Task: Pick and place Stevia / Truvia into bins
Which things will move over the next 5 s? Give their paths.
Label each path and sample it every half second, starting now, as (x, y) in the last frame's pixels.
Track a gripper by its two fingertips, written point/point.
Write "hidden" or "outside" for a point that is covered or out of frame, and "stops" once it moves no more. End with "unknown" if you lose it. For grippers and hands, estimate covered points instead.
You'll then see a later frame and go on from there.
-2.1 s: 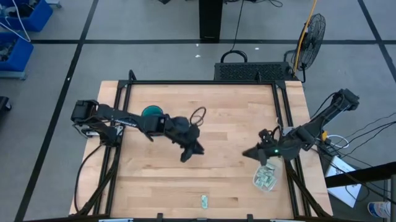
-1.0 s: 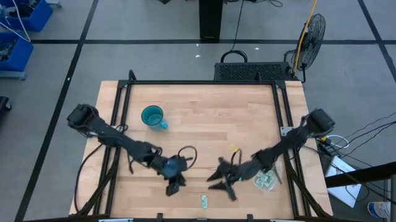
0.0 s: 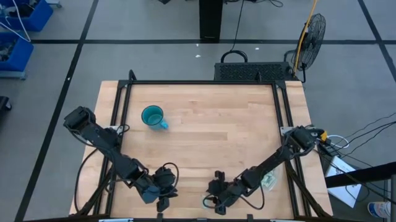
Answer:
green sweetener packet: (204, 202) (204, 202) (204, 201) (204, 201) (201, 204) (200, 203) (228, 183) (250, 177) hidden hidden hidden
robot's left gripper: (177, 192)/(178, 196) (179, 188)/(180, 192) (180, 188)/(180, 192) (181, 186)/(181, 190) (180, 186)/(181, 190) (180, 186)/(181, 190) (181, 184)/(182, 188) (187, 173)/(188, 177) (188, 171)/(189, 175) (188, 171)/(189, 175) (190, 148)/(191, 153)
robot's right gripper: (207, 198)/(207, 192) (207, 198)/(208, 191) (204, 200)/(205, 194) (206, 199)/(206, 193) (203, 199)/(204, 195) (204, 196)/(204, 195) (219, 187)/(219, 187) (266, 163)/(266, 163) (266, 185)/(266, 185) (268, 186)/(270, 184) (271, 178)/(272, 176)

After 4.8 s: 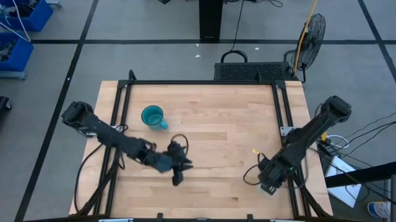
robot's left gripper: (192, 164)/(193, 168) (176, 126)/(176, 130) (151, 114)/(151, 118) (153, 114)/(153, 118) (148, 113)/(148, 116) (152, 119)/(152, 122) (156, 120)/(157, 122) (157, 122)/(157, 124) stops
robot's right gripper: (277, 186)/(279, 185) (262, 144)/(262, 141) (268, 123)/(268, 120) (265, 130)/(264, 128) (259, 137)/(259, 135) (259, 131)/(258, 129) (250, 131)/(250, 130) (250, 135)/(250, 133) stops

